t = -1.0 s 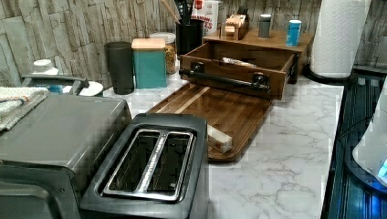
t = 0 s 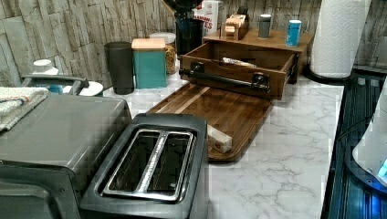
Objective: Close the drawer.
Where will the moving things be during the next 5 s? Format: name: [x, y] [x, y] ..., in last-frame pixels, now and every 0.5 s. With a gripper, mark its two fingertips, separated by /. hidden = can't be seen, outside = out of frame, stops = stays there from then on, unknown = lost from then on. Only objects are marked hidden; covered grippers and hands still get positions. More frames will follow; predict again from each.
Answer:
wooden drawer with black handle: [239, 68] [239, 68] [239, 68] [239, 68] [239, 68] [240, 67] [242, 65] [246, 61] [252, 56] [255, 53] [256, 53]
black robot gripper: [187, 34]/[190, 33] [195, 58]/[199, 57] [201, 79]/[204, 78] [205, 93]/[209, 92] [208, 100]/[212, 98] [211, 97]/[215, 96] [220, 94]/[224, 93] [227, 85]/[230, 84] [230, 80]/[233, 79] [232, 75]/[235, 73] [233, 72]/[236, 71]

